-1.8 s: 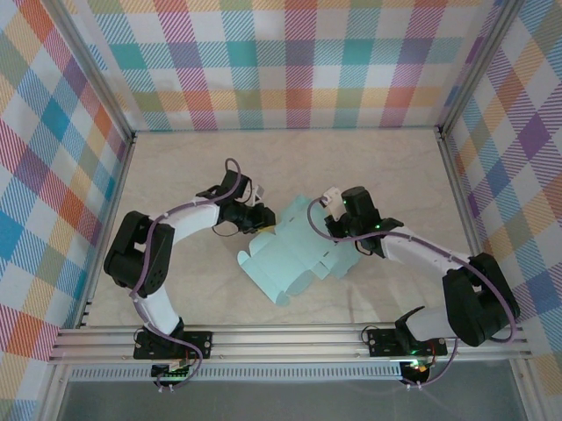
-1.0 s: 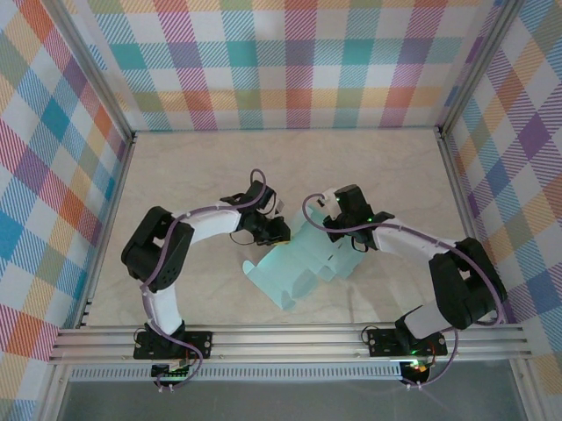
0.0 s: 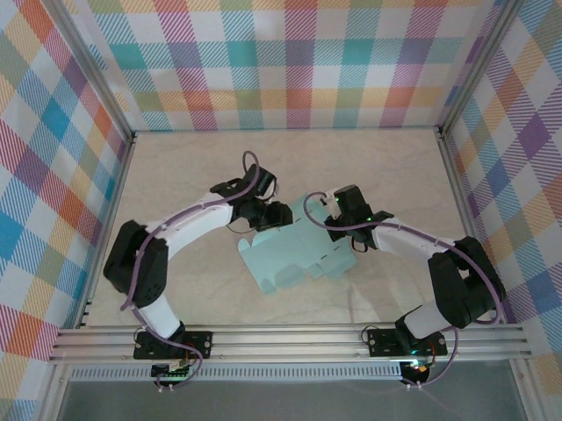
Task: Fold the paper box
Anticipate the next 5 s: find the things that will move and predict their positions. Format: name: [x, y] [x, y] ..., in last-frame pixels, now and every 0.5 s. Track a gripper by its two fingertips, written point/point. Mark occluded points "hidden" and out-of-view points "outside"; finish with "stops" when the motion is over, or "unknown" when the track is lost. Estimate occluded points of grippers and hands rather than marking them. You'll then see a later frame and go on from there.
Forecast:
light blue paper box: [299, 245] [301, 243] [301, 240] [297, 238] [289, 239] [285, 237] stops
robot's left gripper: [276, 225]/[289, 222] [240, 217]/[263, 208] [240, 208]/[262, 195] [231, 204]/[252, 188] [231, 206]/[250, 190] [235, 206]/[251, 191] [222, 195]/[237, 180] [233, 202]/[242, 193] [248, 210]/[255, 204] [228, 210]/[239, 201] [253, 239]/[257, 235]
robot's right gripper: [332, 221]/[332, 221] [334, 216]/[335, 216] [326, 207]/[326, 207] [311, 206]/[311, 206] [290, 210]/[290, 210] [287, 209]/[287, 209] [286, 210]/[286, 209] [285, 210]/[285, 210] [286, 209]/[286, 209] [290, 205]/[290, 205] [293, 203]/[293, 203]

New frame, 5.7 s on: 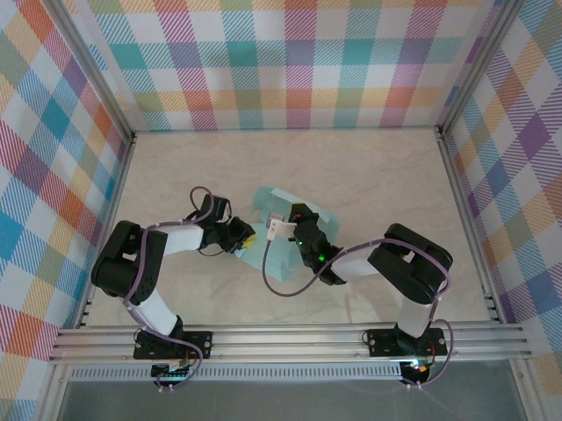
robot's left gripper: [251, 238]/[253, 235] [242, 233]/[246, 228] [229, 199]/[236, 191] [250, 193]/[258, 186] [260, 202]/[268, 196] [256, 217]/[264, 212] [251, 208]/[264, 204] [264, 206]/[272, 207] [270, 210]/[276, 211] [265, 216]/[271, 217] [269, 216]/[276, 218]

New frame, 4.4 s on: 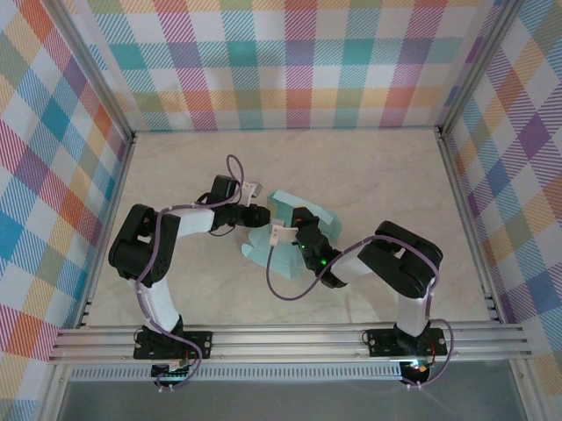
robot's left gripper: [265, 216]/[271, 217] [268, 216]/[274, 217] [272, 216]/[277, 217] [276, 215]/[282, 217] [265, 222]/[274, 225] [243, 201]/[255, 202] [260, 207]/[269, 209] [270, 207]/[277, 210] [274, 207]/[280, 209] stops

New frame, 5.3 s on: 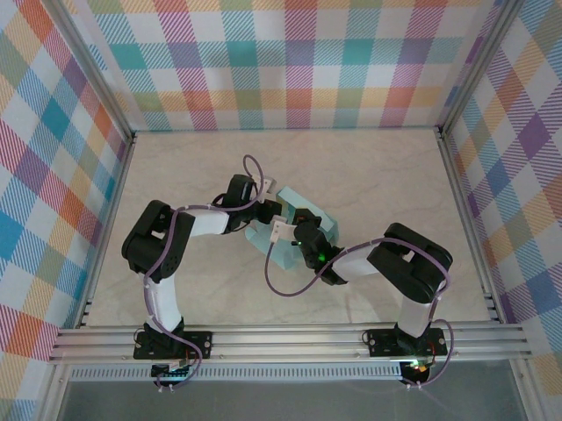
light blue paper box: [294, 226] [293, 227] [292, 228] [291, 229] [291, 228] [295, 223] [299, 219] [295, 225] [293, 238] [294, 247] [297, 245]
robot's left gripper: [276, 207]/[282, 209] [268, 207]/[276, 210] [266, 206]/[276, 211] [273, 205]/[283, 208] [279, 205]/[281, 206] [280, 206]/[280, 206] [279, 206]/[279, 206] [274, 203]/[274, 203] [274, 215]/[274, 215] [275, 226]/[276, 226] [279, 223]/[280, 224]
robot's right gripper: [298, 210]/[298, 210] [294, 213]/[294, 212] [291, 217]/[291, 217] [292, 214]/[292, 214] [293, 214]/[293, 214] [291, 216]/[293, 211] [289, 231]/[299, 210] [296, 200]/[316, 186] [302, 180]/[321, 183] [287, 200]/[300, 206] [284, 205]/[296, 212]

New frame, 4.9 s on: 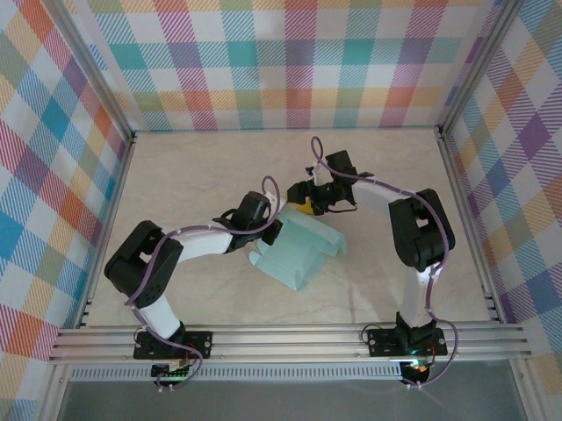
light blue paper box: [297, 245] [297, 246] [298, 247] [297, 248] [298, 245] [299, 242] [297, 241] [297, 224] [298, 209] [300, 200] [303, 190]
robot's left gripper: [278, 224]/[279, 225] [278, 223]/[283, 226] [277, 223]/[284, 226] [283, 222]/[288, 224] [286, 220]/[290, 222] [286, 218]/[289, 219] [287, 218]/[288, 219] [285, 217]/[286, 217] [285, 200]/[286, 200] [296, 187]/[297, 186] [297, 188]/[298, 187]
robot's right gripper: [284, 203]/[296, 209] [285, 207]/[295, 212] [286, 209]/[295, 213] [289, 208]/[297, 214] [289, 208]/[297, 214] [289, 207]/[296, 214] [289, 206]/[300, 214] [333, 172]/[347, 183] [353, 187]/[364, 195] [338, 181]/[341, 190] [327, 172]/[329, 179]

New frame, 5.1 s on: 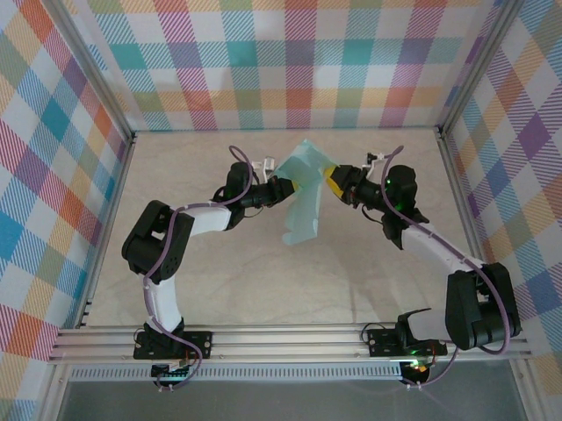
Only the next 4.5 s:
light blue paper box: [303, 189] [304, 195] [305, 196] [301, 199] [290, 203] stops
robot's left gripper: [297, 188]/[298, 187] [295, 191]/[296, 191] [293, 194]/[294, 193] [283, 196]/[284, 196] [267, 196]/[268, 196] [265, 195]/[266, 194] [266, 194]/[267, 194] [266, 194]/[267, 194] [266, 196]/[267, 196] [270, 198]/[271, 198]
robot's right gripper: [325, 172]/[327, 179] [324, 184]/[324, 186] [324, 189]/[324, 190] [327, 173]/[334, 186] [280, 153]/[297, 157] [279, 167]/[292, 169] [281, 169]/[290, 170] [282, 170]/[287, 170] [282, 170]/[292, 171] [334, 153]/[347, 157]

